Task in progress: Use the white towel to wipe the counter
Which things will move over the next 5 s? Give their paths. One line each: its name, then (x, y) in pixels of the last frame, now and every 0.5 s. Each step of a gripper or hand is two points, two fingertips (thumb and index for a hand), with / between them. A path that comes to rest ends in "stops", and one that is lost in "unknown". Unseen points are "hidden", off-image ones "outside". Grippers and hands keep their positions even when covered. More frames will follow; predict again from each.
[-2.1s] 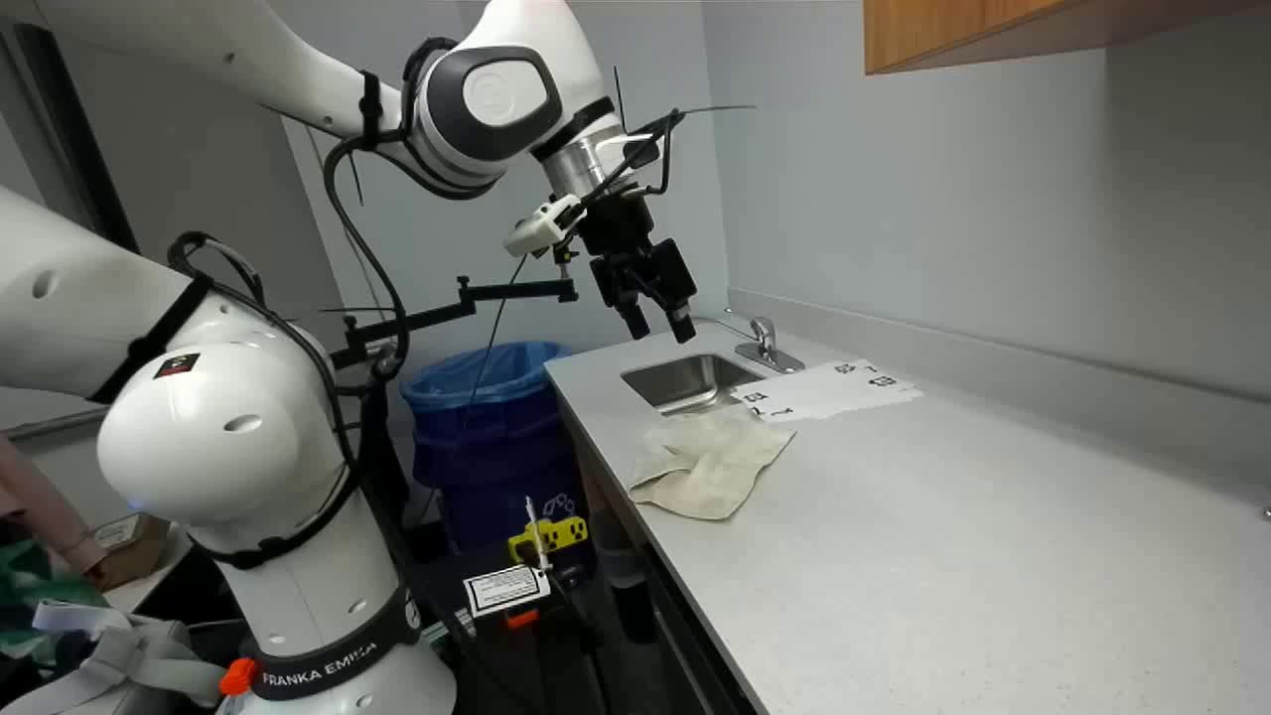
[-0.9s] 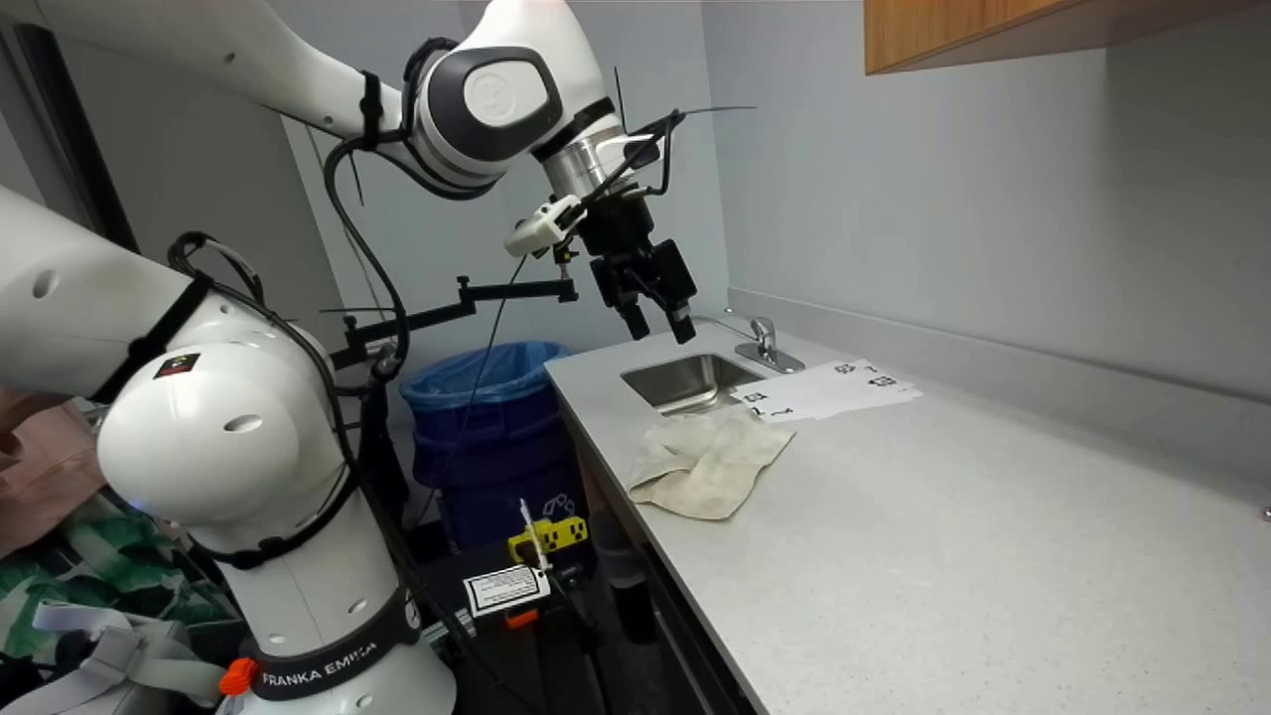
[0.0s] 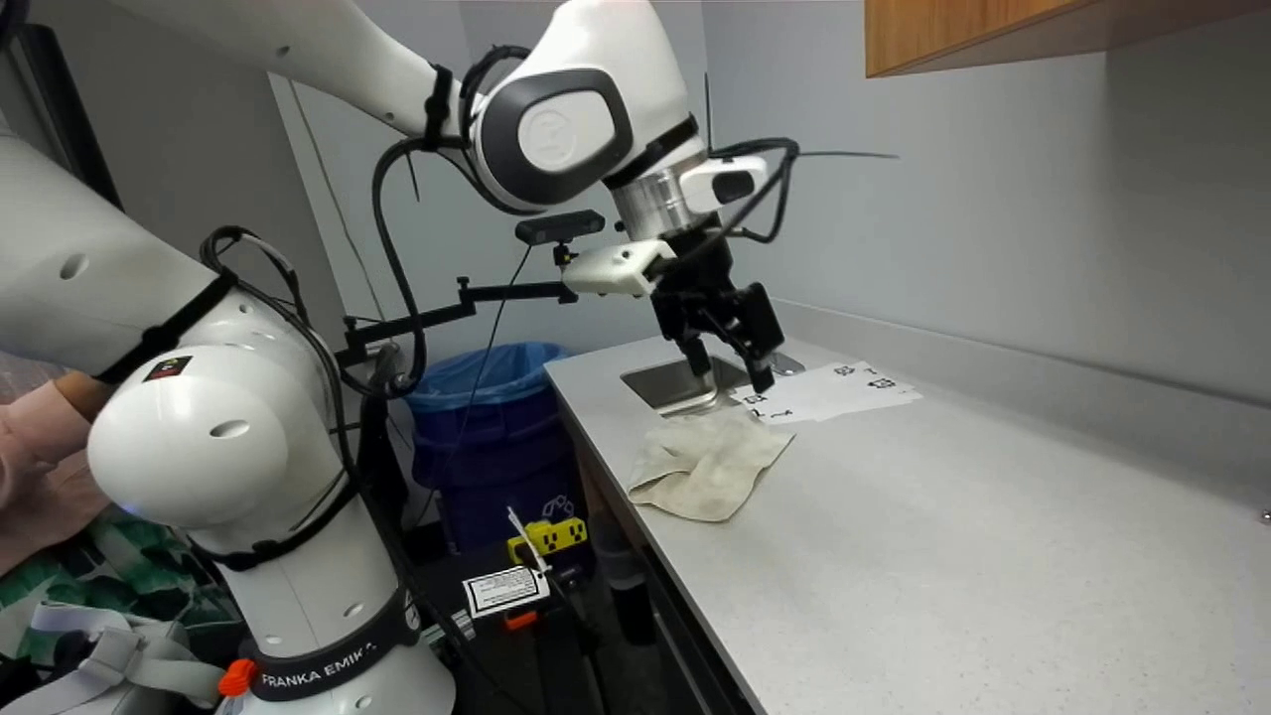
operator's hand: (115, 365)/(135, 381) (91, 342)/(123, 359) (110, 341)/(143, 358) (150, 352)/(178, 369) (176, 357)/(201, 373) (188, 357)/(214, 373) (174, 363)/(200, 379) (190, 380)/(216, 395) (204, 394)/(230, 410) (207, 403)/(233, 419) (202, 407)/(228, 423)
gripper: (763, 383)/(706, 371) (839, 459)/(766, 433) (841, 456)/(767, 431) (809, 437)/(741, 418) (750, 423)/(689, 408) (729, 438)/(671, 425) (732, 439)/(674, 426) (717, 427)/(661, 418) (721, 429)/(667, 429) (730, 448)/(677, 451) (732, 458)/(703, 459)

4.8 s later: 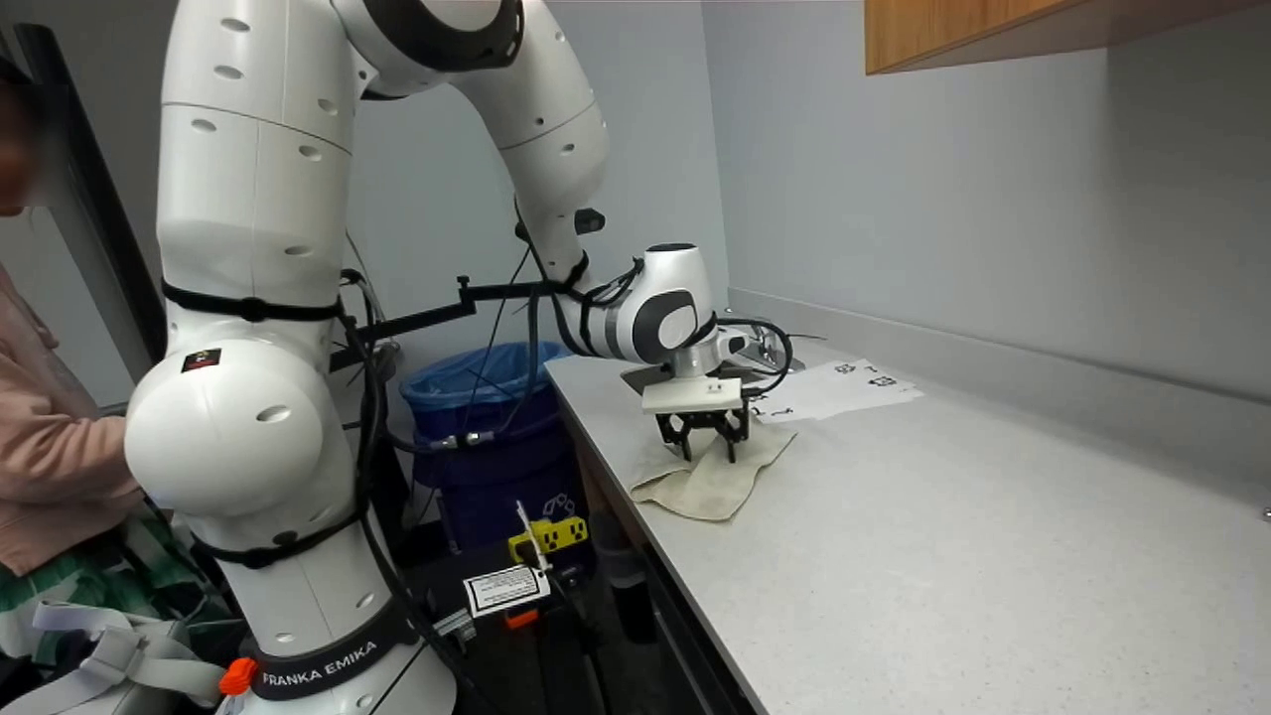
white towel: (711, 463) (726, 465) (751, 468) (795, 465) (827, 465) (836, 462) stops
operator's hand: (205, 407)/(230, 423) (197, 407)/(223, 422) (180, 399)/(206, 414) (164, 394)/(190, 409) (156, 413)/(182, 429) (147, 420)/(174, 437) (68, 404)/(117, 422) (29, 399)/(91, 418) (39, 406)/(100, 425) (44, 422)/(105, 443) (45, 446)/(106, 468)
gripper: (731, 458)/(690, 460) (733, 458)/(722, 458) (750, 455)/(747, 455) (795, 445)/(792, 446) (837, 446)/(833, 446) stops

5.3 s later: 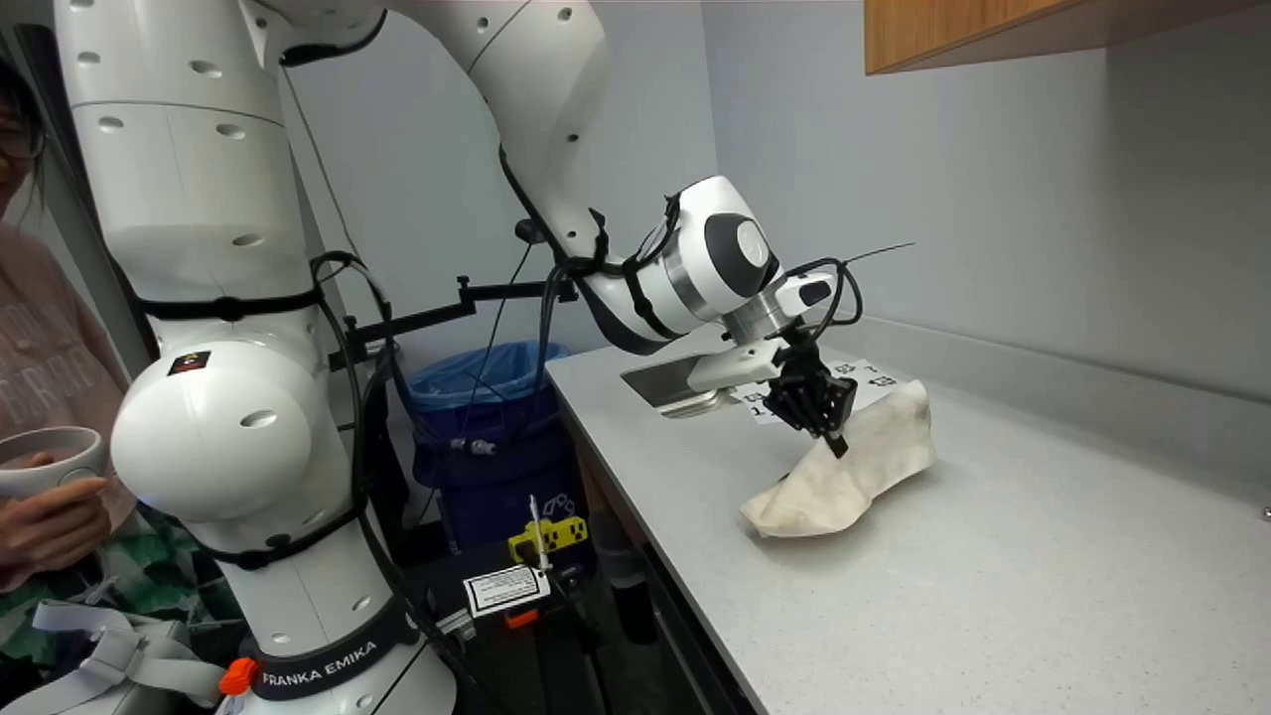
white towel: (844, 467) (857, 472) (865, 473) (866, 473) (866, 473) (867, 474) (886, 506) (921, 540) (933, 553) (933, 554) (943, 549)
operator's hand: (46, 459)/(107, 481) (64, 474)/(124, 499) (52, 472)/(119, 494) (82, 393)/(135, 394) (99, 368)/(150, 360) (95, 374)/(148, 366) (81, 386)/(134, 386) (65, 399)/(120, 408) (48, 412)/(110, 425) (16, 425)/(70, 444) (32, 442)/(81, 466)
gripper: (840, 451)/(837, 451) (849, 454)/(846, 455) (857, 458)/(854, 458) (856, 457)/(853, 458) (856, 457)/(853, 458) (856, 457)/(853, 458) (873, 487)/(871, 487) (914, 527)/(912, 527) stops

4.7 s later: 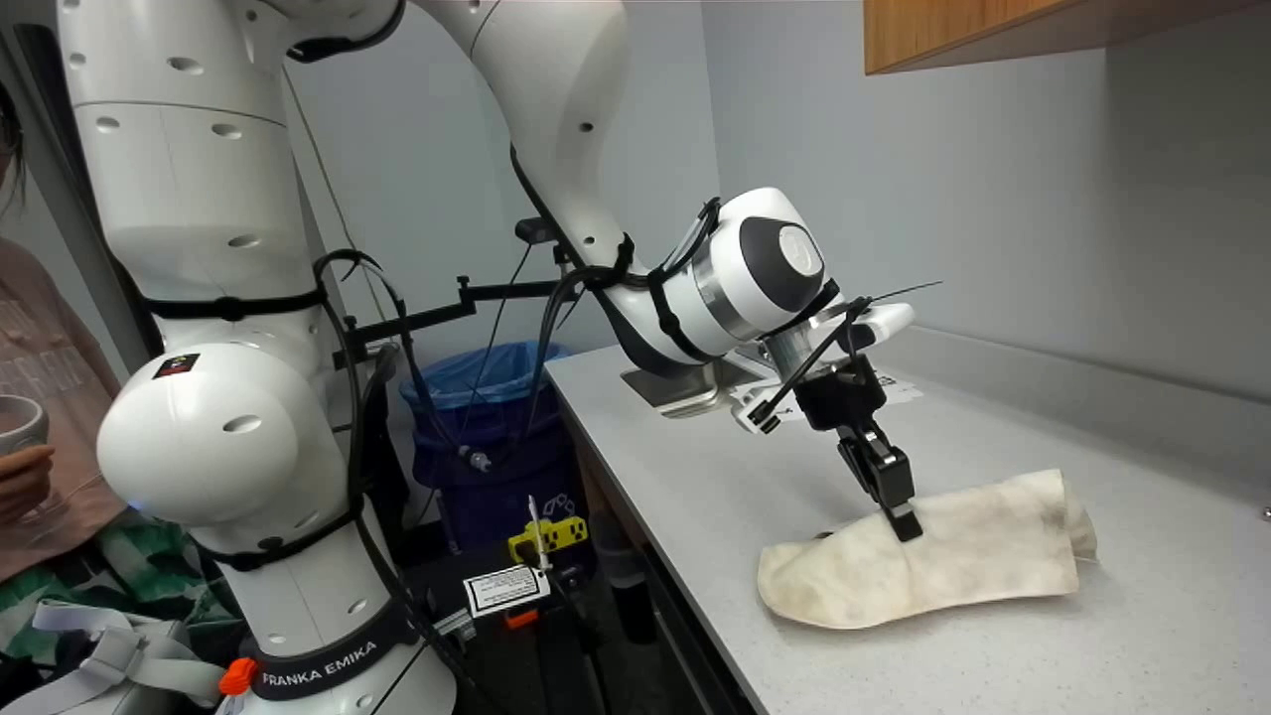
white towel: (933, 554) (948, 547) (963, 539) (974, 534) (975, 533) (975, 534) (963, 540) (934, 555) (905, 570) (909, 562) (925, 546)
operator's hand: (4, 429)/(54, 451) (46, 449)/(95, 474) (87, 469)/(136, 497) (117, 484)/(166, 515) (87, 451)/(143, 474) (30, 391)/(84, 393) (40, 394)/(83, 392) (110, 439)/(147, 449) (180, 484)/(211, 505) (191, 492)/(221, 516) (180, 485)/(210, 511)
gripper: (912, 534)/(910, 532) (912, 534)/(910, 532) (934, 523)/(932, 522) (944, 518)/(942, 517) (945, 521)/(944, 519) (945, 521)/(944, 520) (944, 522)/(943, 520) (939, 523)/(937, 522) (902, 566)/(901, 565) (916, 576)/(915, 575) (931, 560)/(930, 559)

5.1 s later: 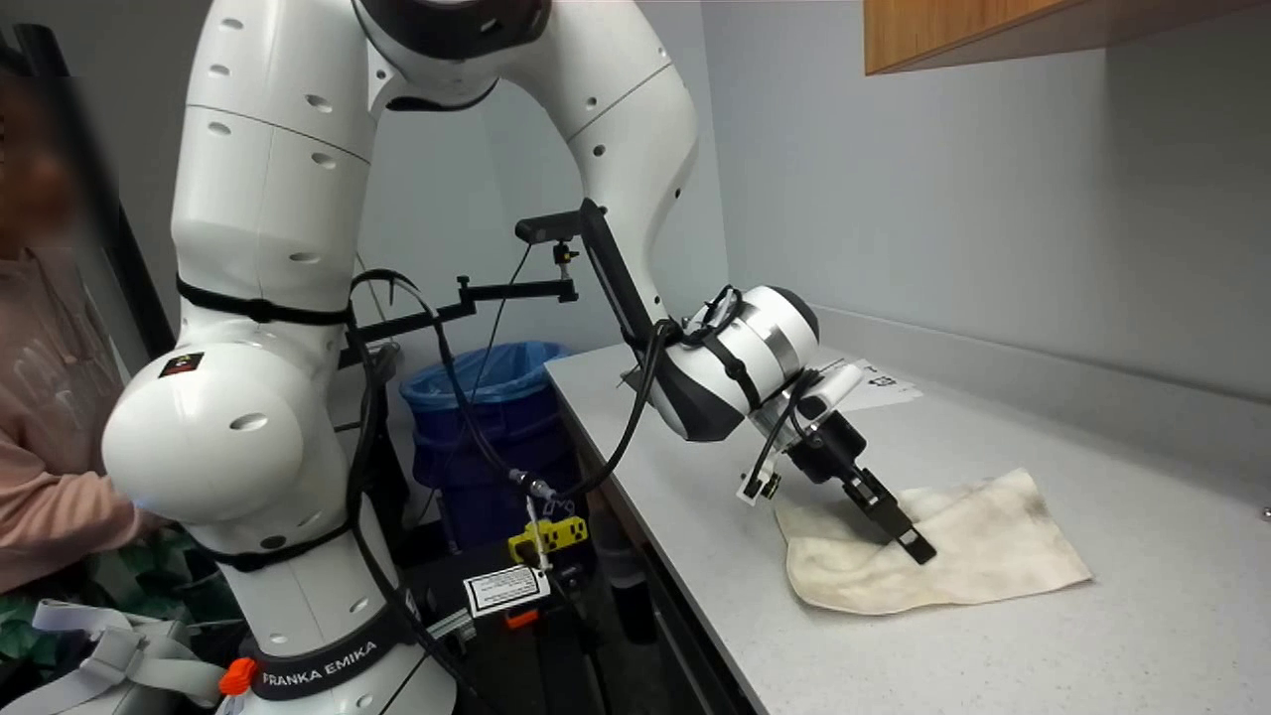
white towel: (927, 544) (933, 545) (939, 546) (887, 523) (835, 500) (752, 476) (699, 469) (702, 470) (713, 475) (726, 477) (737, 482)
operator's hand: (179, 485)/(209, 510) (183, 491)/(213, 516) (187, 496)/(216, 522) (179, 468)/(209, 492) (172, 440)/(202, 461) (169, 411)/(199, 431) (169, 403)/(199, 423) (169, 392)/(199, 411) (176, 368)/(206, 385) (182, 332)/(212, 345) (147, 296)/(183, 303)
gripper: (927, 555)/(926, 554) (903, 533)/(902, 532) (935, 555)/(934, 554) (943, 563)/(942, 562) (857, 513)/(856, 512) (760, 484)/(759, 483) (709, 474)/(707, 473) (712, 475)/(710, 475) (727, 479)/(725, 478) (741, 468)/(728, 463) (768, 441)/(731, 432)

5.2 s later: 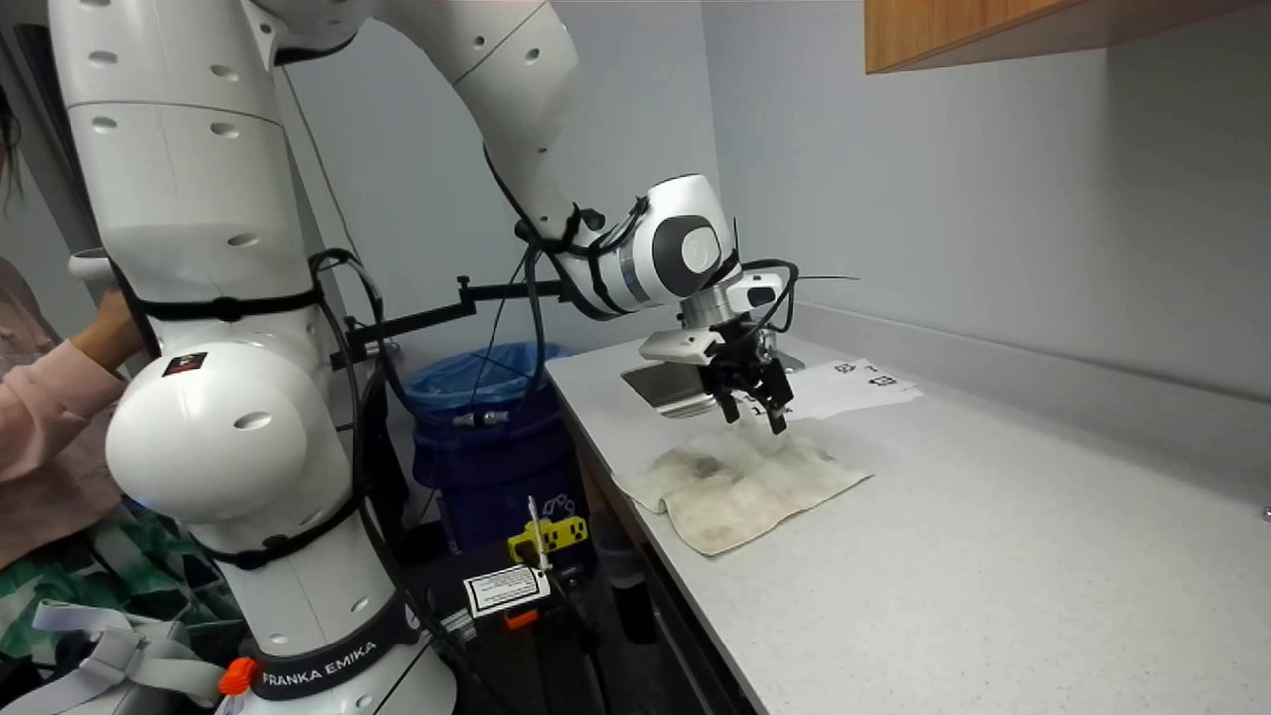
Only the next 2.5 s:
operator's hand: (129, 282)/(169, 286) (45, 278)/(98, 282) (10, 280)/(55, 280) (4, 292)/(46, 292) outside outside
gripper: (779, 429)/(735, 420) (792, 419)/(746, 413) (815, 412)/(767, 408) stops

